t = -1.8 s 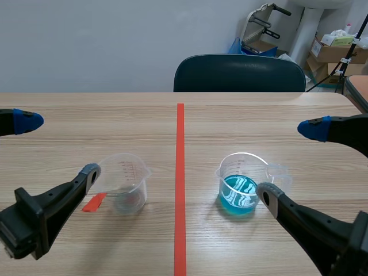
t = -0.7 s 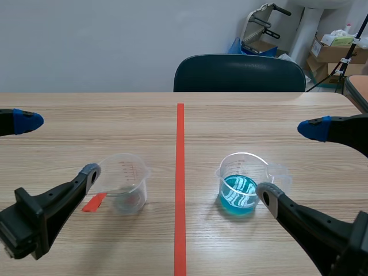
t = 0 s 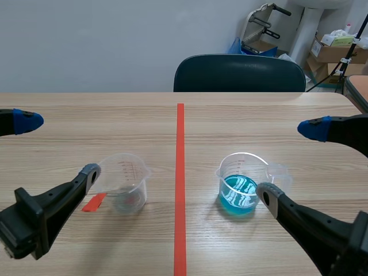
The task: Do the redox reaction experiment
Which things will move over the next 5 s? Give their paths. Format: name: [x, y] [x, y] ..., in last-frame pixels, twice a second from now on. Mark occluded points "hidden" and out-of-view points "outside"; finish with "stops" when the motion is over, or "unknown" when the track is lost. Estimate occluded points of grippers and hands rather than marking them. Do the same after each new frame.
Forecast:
metal plate with red tape tab: [117, 194] [117, 194] [117, 194] [117, 194] [117, 194] [117, 194] hidden [116, 158] [112, 148] [93, 128] [85, 119]
robot's left gripper: [70, 145] [55, 182] [17, 245] [4, 250] [4, 249] [2, 247] [2, 247] [4, 240] stops
robot's right gripper: [291, 153] [290, 153] [225, 139] [145, 176] [96, 185] [90, 183] [83, 163] [102, 114] [83, 89] [53, 39] [40, 34]

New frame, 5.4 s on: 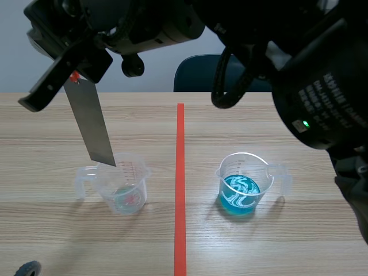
metal plate with red tape tab: [90, 120] [90, 120] [90, 121] [90, 121] [90, 121] [94, 119] [112, 108] [131, 98] [193, 104] [248, 117] [253, 126]
robot's right gripper: [42, 36] [42, 36] [42, 36] [42, 36] [42, 36] [42, 36] [42, 36] [90, 15] [181, 26] [243, 48] [251, 54]

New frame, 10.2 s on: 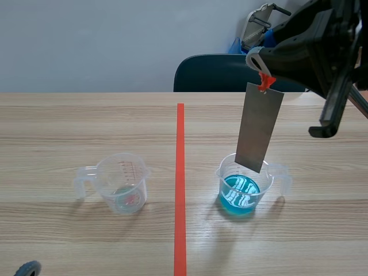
robot's left gripper: [4, 240] [4, 240] [4, 240] [29, 188] [77, 105] [155, 142] [199, 153] [213, 159] [218, 160] [209, 147] [162, 155]

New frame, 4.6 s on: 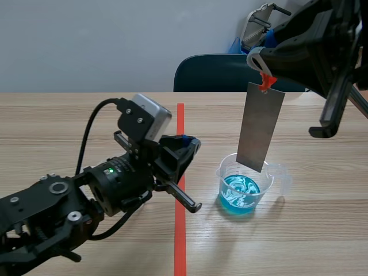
robot's left gripper: [199, 142] [158, 164] [154, 188] stops

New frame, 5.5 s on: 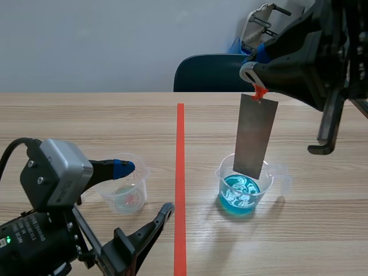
metal plate with red tape tab: [254, 135] [257, 151] [248, 165] [248, 170] stops
robot's right gripper: [248, 69] [252, 100] [244, 127] [246, 140] stops

